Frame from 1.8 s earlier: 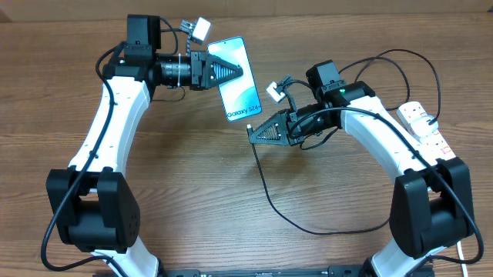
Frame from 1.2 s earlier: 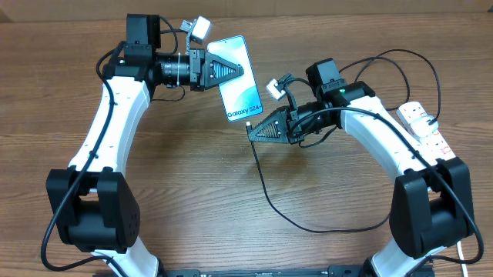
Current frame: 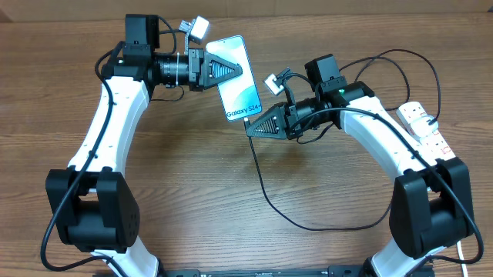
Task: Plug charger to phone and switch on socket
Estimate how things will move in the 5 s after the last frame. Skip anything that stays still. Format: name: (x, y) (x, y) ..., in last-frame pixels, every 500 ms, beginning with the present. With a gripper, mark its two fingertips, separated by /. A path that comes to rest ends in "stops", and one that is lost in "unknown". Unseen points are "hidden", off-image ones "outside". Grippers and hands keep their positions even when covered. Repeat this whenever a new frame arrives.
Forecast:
Galaxy smartphone: (234, 78) (232, 80) (230, 82) (230, 78) (241, 62) (252, 77) (242, 72) (245, 93) (248, 113) (244, 126) (244, 131)
black charger cable plug: (247, 125) (247, 126) (246, 126) (242, 122) (235, 109) (243, 121) (233, 117) (238, 133) (243, 149) (239, 161) (239, 166)
robot's left gripper: (240, 71)/(240, 71) (238, 80)/(238, 80) (239, 83)/(239, 83) (237, 85)/(237, 85) (249, 99)/(249, 99) (256, 112)/(257, 112) (246, 106)/(246, 106) (246, 122)/(247, 122) (251, 143)/(252, 143) (247, 153)/(247, 153) (248, 159)/(248, 159)
robot's right gripper: (249, 132)/(249, 132) (247, 134)/(247, 134) (246, 127)/(246, 127) (242, 123)/(242, 123) (241, 113)/(241, 113) (240, 111)/(240, 110) (273, 84)/(281, 87) (281, 99)/(304, 110) (309, 99)/(342, 107) (318, 103)/(354, 111) (319, 105)/(354, 113)

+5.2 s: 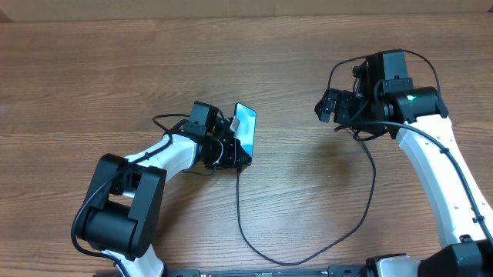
robot's left gripper: (247, 161)/(249, 160) (245, 164)/(250, 163) (242, 167)/(251, 165) (239, 168)/(247, 166) (227, 163)/(241, 160) (202, 145)/(223, 141) (137, 106)/(186, 99) (120, 124)/(171, 117) (105, 63)/(161, 52) (75, 1)/(148, 3) outside/(148, 13)
robot's right gripper: (319, 110)/(355, 119) (319, 113)/(355, 122) (319, 111)/(355, 120) (319, 113)/(355, 122) (320, 116)/(356, 125) (319, 118)/(349, 126) (326, 117)/(363, 129) (408, 128)/(430, 148) (456, 131)/(456, 131) (445, 141)/(445, 141) (452, 134)/(452, 134)

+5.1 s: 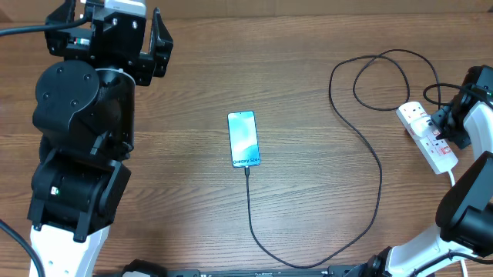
robot's left gripper: outside/(149, 15) (46, 18)/(129, 30) (51, 20)/(131, 33) (51, 20)/(131, 33) (50, 21)/(131, 33) (32, 30)/(119, 40) outside/(91, 99) (5, 166)/(84, 147) (4, 181)/(81, 160) outside/(65, 180) outside/(45, 186)
robot's right gripper: (450, 133)/(450, 133) (441, 134)/(441, 134) (441, 132)/(441, 132) (438, 133)/(438, 133) (437, 133)/(437, 133) (430, 140)/(430, 140) (418, 138)/(418, 138) (373, 114)/(373, 114) (374, 125)/(374, 125) (374, 129)/(374, 129) (374, 130)/(374, 130)

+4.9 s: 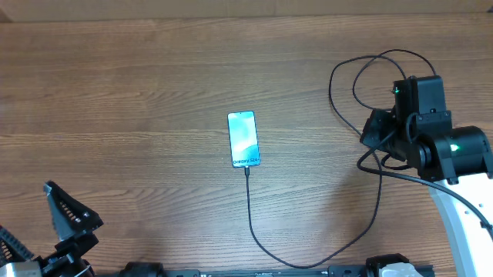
robot's left gripper: outside/(46, 185) (73, 184)/(99, 160) (108, 174)/(139, 155) (110, 174)/(143, 156) stops
robot's right gripper: (374, 129)/(374, 129) (374, 130)/(374, 130) (374, 131)/(375, 132) (353, 129)/(396, 143) (353, 116)/(395, 130) (351, 103)/(392, 112) (369, 137)/(408, 139) (371, 149)/(410, 145) (369, 147)/(405, 148) (363, 152)/(400, 156) (362, 152)/(400, 155)

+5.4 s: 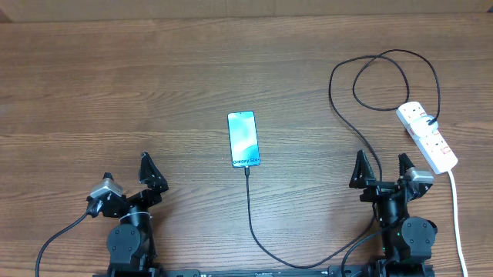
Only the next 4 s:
robot's left gripper: (110, 174)/(143, 156) (104, 176)/(137, 157) (104, 176)/(137, 157) (105, 171)/(147, 159) (115, 164)/(159, 162) stops

